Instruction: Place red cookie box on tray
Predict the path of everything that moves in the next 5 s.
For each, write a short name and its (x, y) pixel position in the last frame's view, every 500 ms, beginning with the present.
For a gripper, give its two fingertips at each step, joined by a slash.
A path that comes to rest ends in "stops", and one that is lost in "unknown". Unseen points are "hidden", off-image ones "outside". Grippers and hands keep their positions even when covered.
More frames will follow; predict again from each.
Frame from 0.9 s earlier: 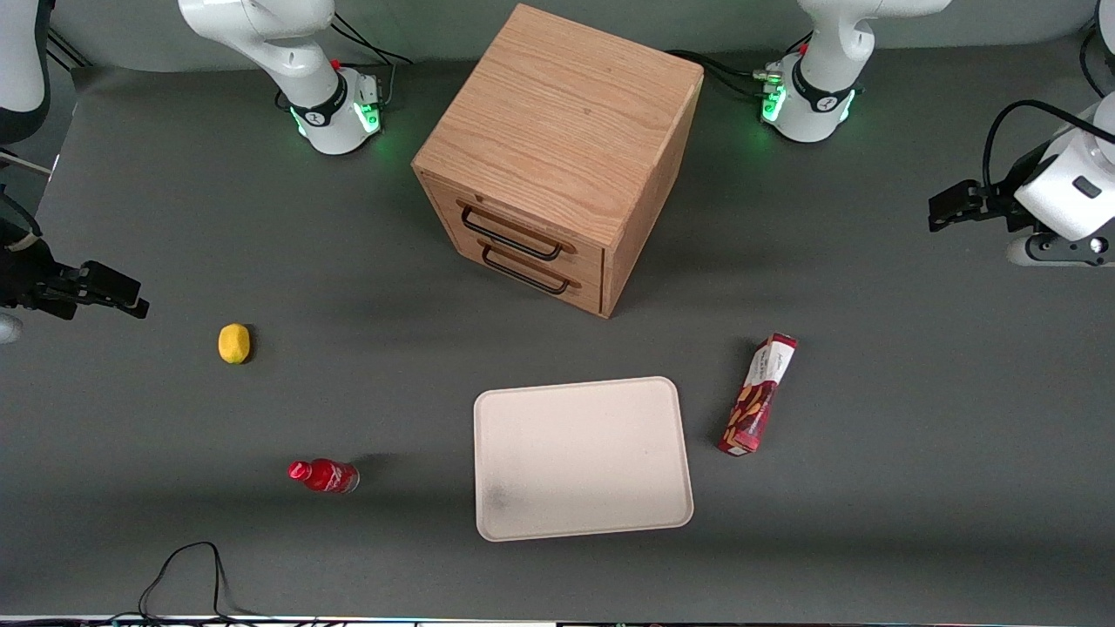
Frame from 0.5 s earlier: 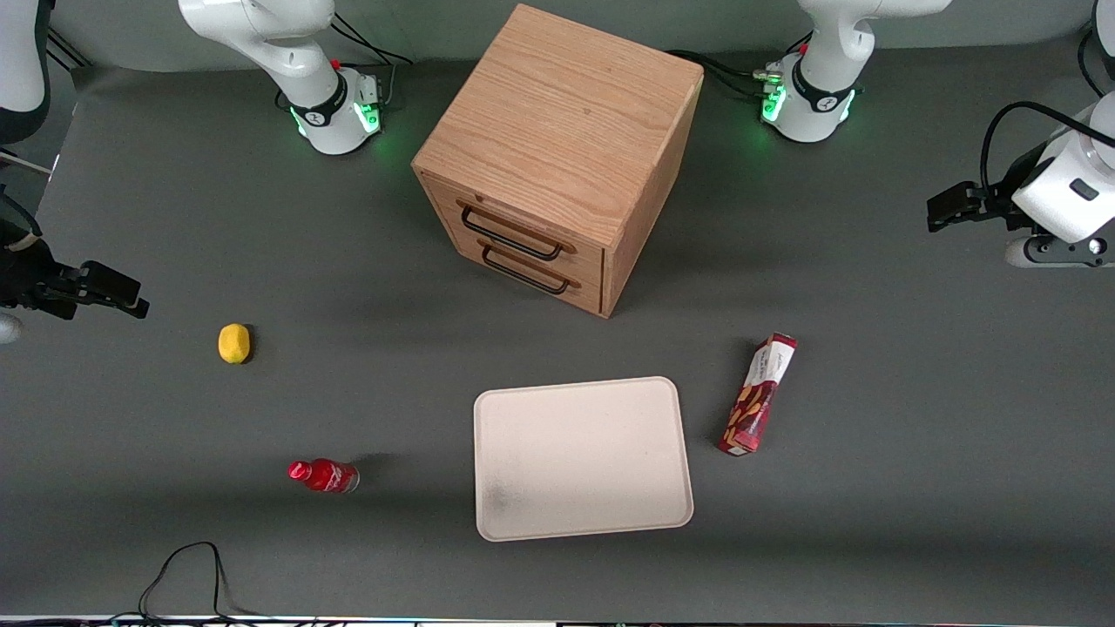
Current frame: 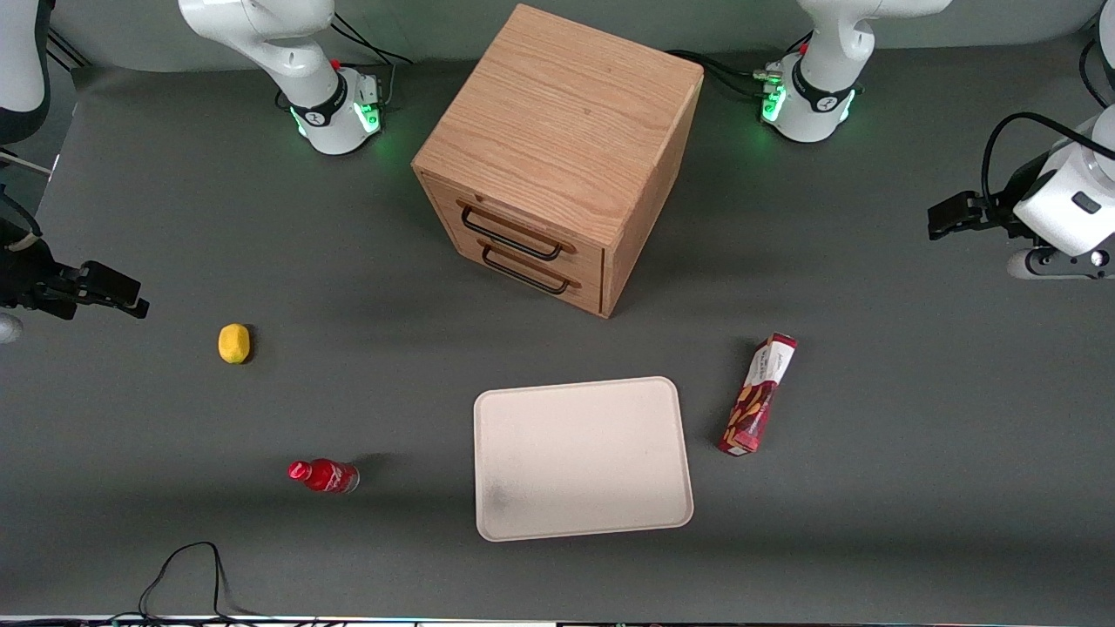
red cookie box: (760, 394) (760, 394) (760, 394) (760, 394) (760, 394) (760, 394) (760, 394) (760, 394) (795, 367) (831, 340) (807, 350)
gripper: (932, 234)/(1005, 232) (875, 240)/(949, 248) (814, 260)/(885, 278) (790, 320)/(855, 337) (751, 377)/(805, 395) (738, 387)/(786, 408) (741, 389)/(781, 407) (754, 394)/(764, 399) (765, 395)/(767, 395) (826, 354)/(829, 355) (843, 322)/(845, 323)

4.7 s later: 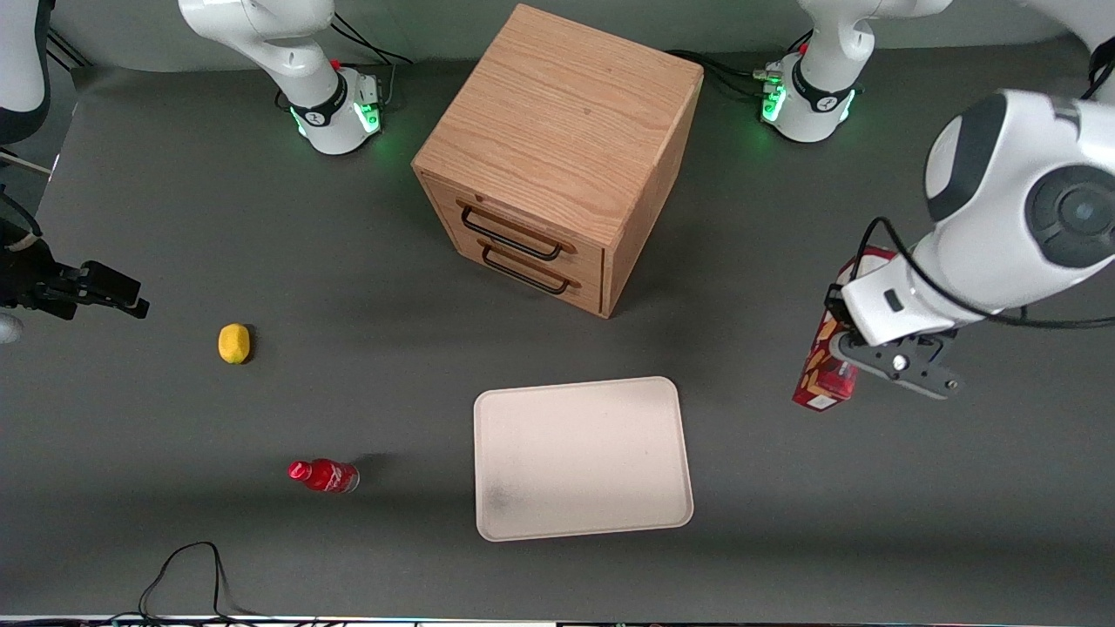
red cookie box: (845, 329) (785, 363) (725, 396) (685, 439) (681, 455) (672, 454) stops
gripper: (846, 331)/(848, 332) (832, 329)/(834, 330) (722, 400)/(724, 400) (678, 443)/(680, 443) (679, 457)/(681, 457) (669, 454)/(671, 454) (656, 450)/(694, 447) (686, 420)/(743, 417) (777, 339)/(838, 340) (897, 267)/(964, 263) (976, 263)/(1048, 255)

